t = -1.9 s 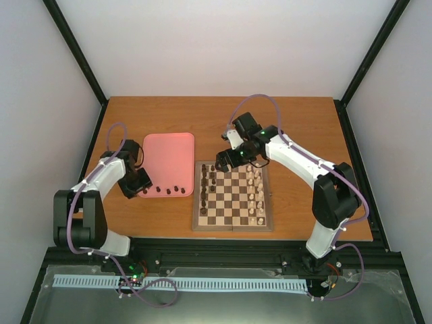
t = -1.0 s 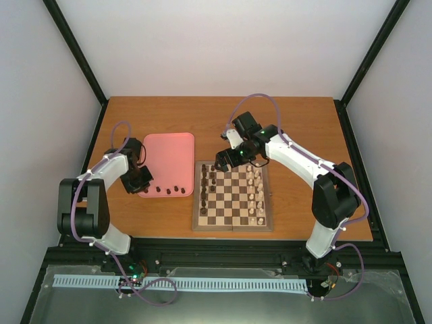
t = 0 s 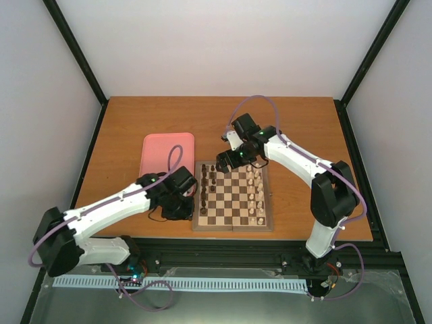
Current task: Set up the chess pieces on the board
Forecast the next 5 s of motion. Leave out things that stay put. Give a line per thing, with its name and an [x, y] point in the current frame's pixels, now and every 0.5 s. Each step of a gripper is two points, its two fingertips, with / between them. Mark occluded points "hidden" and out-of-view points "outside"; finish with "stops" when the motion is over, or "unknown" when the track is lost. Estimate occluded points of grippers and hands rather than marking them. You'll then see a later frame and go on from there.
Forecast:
robot's left gripper: [189, 217]/[191, 217] [200, 213]/[203, 213] [201, 219]/[203, 219] [201, 219]/[204, 219] [200, 219]/[205, 219] [198, 218]/[207, 219] [189, 209]/[208, 211] [136, 175]/[165, 169] [118, 168]/[143, 156] [123, 169]/[148, 158] [125, 171]/[150, 159]
robot's right gripper: [217, 169]/[237, 161] [217, 168]/[237, 161] [217, 168]/[237, 161] [216, 167]/[237, 160] [216, 167]/[237, 160] [217, 168]/[237, 161] [218, 167]/[238, 160] [191, 151]/[212, 141] [165, 179]/[179, 170] [171, 192]/[179, 185] [173, 189]/[178, 186]

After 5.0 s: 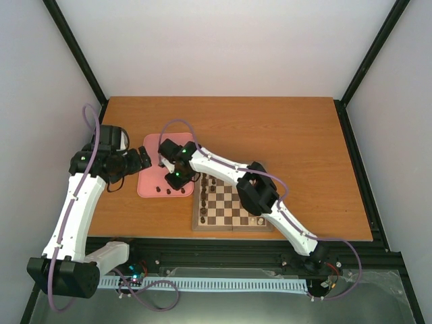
robot's right gripper: [174, 188]/[178, 185] [175, 180]/[177, 178] [194, 167]/[197, 166] [212, 189]/[214, 188] [212, 191]/[214, 190] [212, 196]/[214, 195] [209, 194]/[212, 193] [210, 195]/[212, 193] [209, 196]/[214, 192] [201, 180]/[209, 175] [179, 184]/[187, 178]

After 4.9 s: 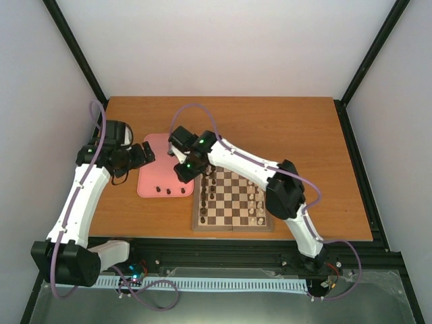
robot's left gripper: [130, 166]/[154, 155] [128, 167]/[152, 156] [128, 169]/[152, 158] [128, 172]/[152, 161] [128, 172]/[152, 161] stops
robot's right gripper: [180, 180]/[188, 175] [179, 192]/[186, 186] [179, 192]/[185, 188] [180, 192]/[185, 189] [182, 191]/[183, 190] [175, 173]/[176, 172] [208, 185]/[210, 184] [212, 198]/[214, 197] [210, 202]/[212, 201] stops

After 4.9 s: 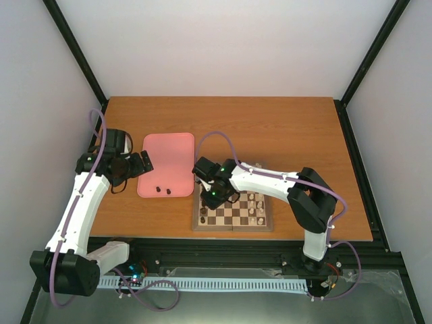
robot's left gripper: [127, 175]/[151, 164] [128, 175]/[152, 164] [128, 175]/[152, 164] [128, 175]/[152, 164] [124, 164]/[148, 152] [125, 167]/[149, 154] [126, 168]/[149, 155] [125, 169]/[149, 156] stops
robot's right gripper: [211, 204]/[214, 202] [211, 204]/[213, 202] [210, 205]/[214, 201] [205, 196]/[214, 189] [175, 184]/[185, 177] [164, 189]/[172, 183] [164, 191]/[170, 188] [165, 191]/[170, 188] [168, 188]/[170, 187] [187, 178]/[189, 176] [217, 204]/[219, 203]

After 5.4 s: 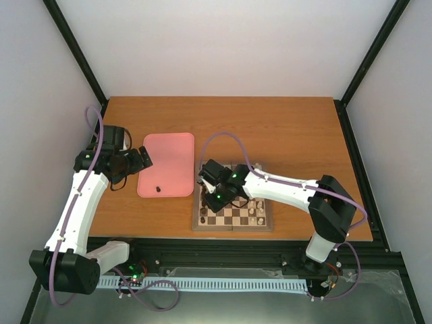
robot's left gripper: [126, 172]/[150, 160] [125, 173]/[149, 161] [125, 174]/[149, 162] [126, 175]/[150, 162] [126, 175]/[150, 162] [124, 164]/[148, 151] [117, 163]/[142, 149] [119, 163]/[143, 149] [120, 164]/[144, 151] stops
robot's right gripper: [210, 205]/[212, 204] [209, 210]/[211, 208] [209, 211]/[211, 209] [209, 211]/[213, 208] [205, 205]/[211, 200] [172, 186]/[179, 179] [153, 186]/[159, 180] [155, 190]/[161, 185] [157, 186]/[159, 185] [181, 172]/[183, 171] [216, 206]/[218, 204]

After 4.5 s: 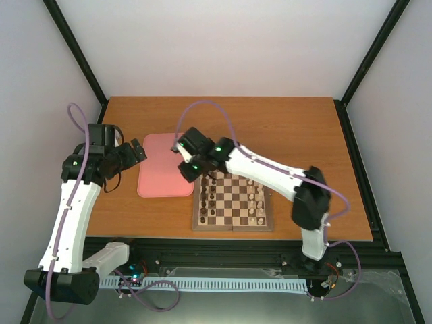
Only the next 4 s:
robot's left gripper: [119, 164]/[143, 150] [121, 167]/[145, 153] [121, 170]/[145, 158] [120, 170]/[145, 158] [120, 170]/[145, 158] [120, 170]/[145, 158] [121, 168]/[146, 157] [121, 146]/[147, 136] unknown
robot's right gripper: [183, 173]/[185, 171] [215, 206]/[217, 205] [208, 215]/[210, 214] [208, 218]/[209, 217] [208, 218]/[210, 216] [209, 219]/[214, 215] [206, 190]/[229, 176] [232, 131]/[258, 128] unknown

